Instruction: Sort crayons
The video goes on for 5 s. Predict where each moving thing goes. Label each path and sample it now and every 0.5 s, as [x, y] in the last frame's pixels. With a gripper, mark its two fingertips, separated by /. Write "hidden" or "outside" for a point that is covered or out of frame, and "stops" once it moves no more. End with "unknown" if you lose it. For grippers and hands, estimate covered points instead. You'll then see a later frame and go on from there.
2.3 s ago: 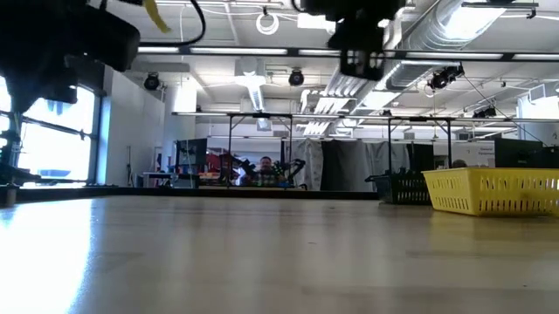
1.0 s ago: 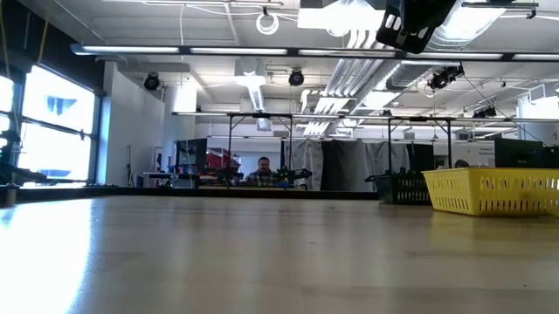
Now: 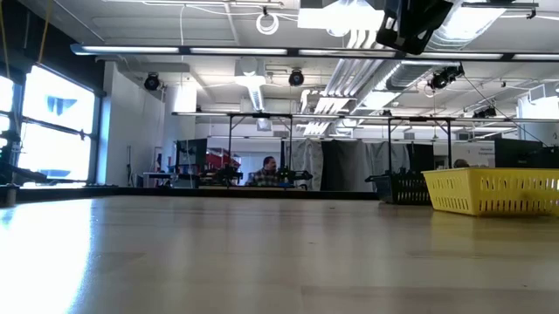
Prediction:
yellow crayon: hidden [33, 210] [58, 207] [89, 203] [109, 201] [122, 200] [132, 198] [138, 197] [141, 197] stops
yellow-green crayon: hidden [110, 55] [185, 41] [254, 22] [266, 13] [278, 15] [293, 24] [342, 47] [364, 88] [386, 130] [399, 154]
robot's left gripper: outside outside [189, 56]/[189, 56] [251, 9]/[251, 9] [291, 7]/[291, 7] [298, 7]/[298, 7] [289, 26]/[289, 26] [284, 40]/[284, 40] [279, 51]/[279, 51] [277, 49]/[277, 49] [262, 73]/[262, 73]
robot's right gripper: [418, 13]/[408, 34] [417, 14]/[411, 36] [288, 19]/[293, 33] outside/[272, 13] outside/[265, 21] [261, 7]/[263, 11] [269, 22]/[270, 22] [310, 52]/[310, 52] [424, 94]/[424, 94] [403, 133]/[403, 133] [398, 162]/[399, 162]

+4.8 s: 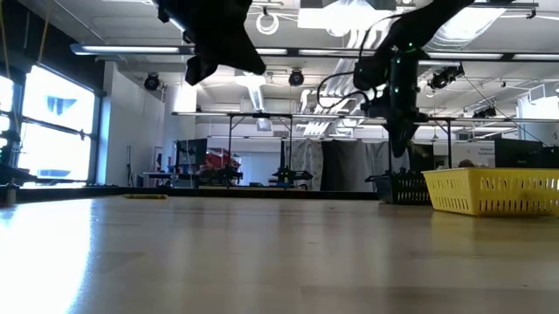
yellow crayon: [145, 196] [145, 196] [145, 196] [145, 196] [145, 196] [145, 196] [145, 196] [145, 196] [144, 196] [146, 192] [193, 161]
robot's left gripper: [265, 72]/[265, 72] [248, 75]/[248, 75] [203, 125]/[203, 125] [173, 139]/[173, 140] [150, 175]/[152, 178] [144, 188]/[144, 191] [146, 191]/[148, 192] [141, 191]/[143, 192] [134, 201]/[136, 202] [136, 196]/[137, 196] [159, 178]/[159, 178]
robot's right gripper: [397, 155]/[397, 155] [396, 162]/[399, 162] [335, 144]/[339, 147] [300, 120]/[304, 125] [299, 120]/[303, 125] [303, 125]/[307, 129] stops

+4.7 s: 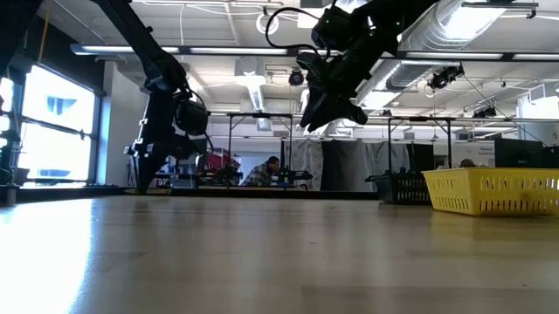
yellow crayon: [147, 191] [224, 140] [257, 103] [267, 93] [273, 89] [278, 89] [310, 92] [352, 116] [394, 139] hidden hidden
robot's left gripper: [142, 191]/[142, 191] [213, 151]/[213, 151] [256, 104]/[256, 104] [267, 97]/[267, 97] [272, 93]/[272, 93] [274, 91]/[276, 88] [265, 102]/[269, 97] [258, 108]/[262, 103] [261, 107]/[265, 102] [248, 116]/[252, 111] [101, 129]/[100, 124]
robot's right gripper: [304, 127]/[308, 131] [293, 119]/[297, 123] [266, 80]/[272, 89] [266, 77]/[274, 88] [267, 78]/[275, 89] [273, 88]/[274, 90] [306, 90]/[307, 90] [412, 119]/[413, 119] [408, 139]/[409, 139] [411, 153]/[413, 152] [370, 137]/[374, 142]

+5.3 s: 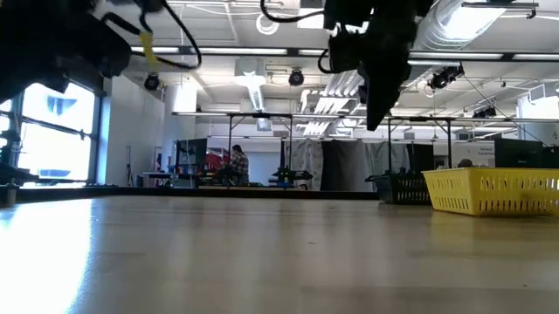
red crayon: hidden hidden hidden hidden hidden hidden [45, 238] [143, 187] [241, 135] hidden hidden
robot's left gripper: outside outside outside outside outside outside [32, 262]/[26, 263] [134, 241]/[134, 241] [241, 146]/[241, 146] outside outside
robot's right gripper: [369, 123]/[369, 130] [394, 123]/[388, 127] [393, 117]/[388, 123] [387, 113]/[385, 120] [390, 109]/[388, 117] [389, 109]/[387, 117] [389, 109]/[387, 117] [393, 87]/[392, 99] outside outside outside

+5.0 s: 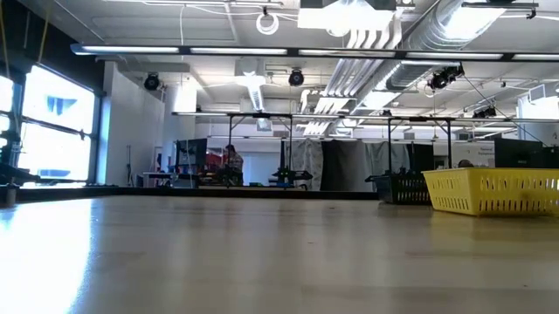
robot's left gripper: outside outside outside outside outside outside outside [166, 22]/[168, 3] outside outside outside
robot's right gripper: outside outside outside outside outside [468, 128]/[468, 128] [470, 167]/[467, 165] [430, 140]/[429, 147] [400, 117]/[397, 126] stops

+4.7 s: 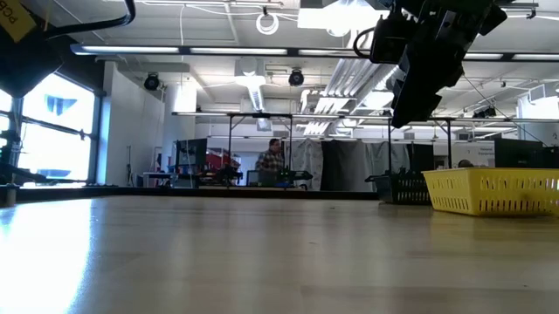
dark crayon: hidden hidden hidden hidden hidden hidden hidden hidden hidden [267, 57] [278, 49]
robot's left gripper: outside outside outside outside outside outside outside outside outside [214, 97]/[215, 96] [284, 53]/[284, 53]
robot's right gripper: [398, 116]/[395, 125] [398, 116]/[395, 125] [396, 117]/[394, 126] [396, 118]/[394, 127] [393, 117]/[391, 126] [388, 113]/[386, 122] [388, 112]/[386, 122] [388, 112]/[386, 122] [383, 108]/[382, 119] [313, 52]/[317, 65] [306, 26]/[310, 40]

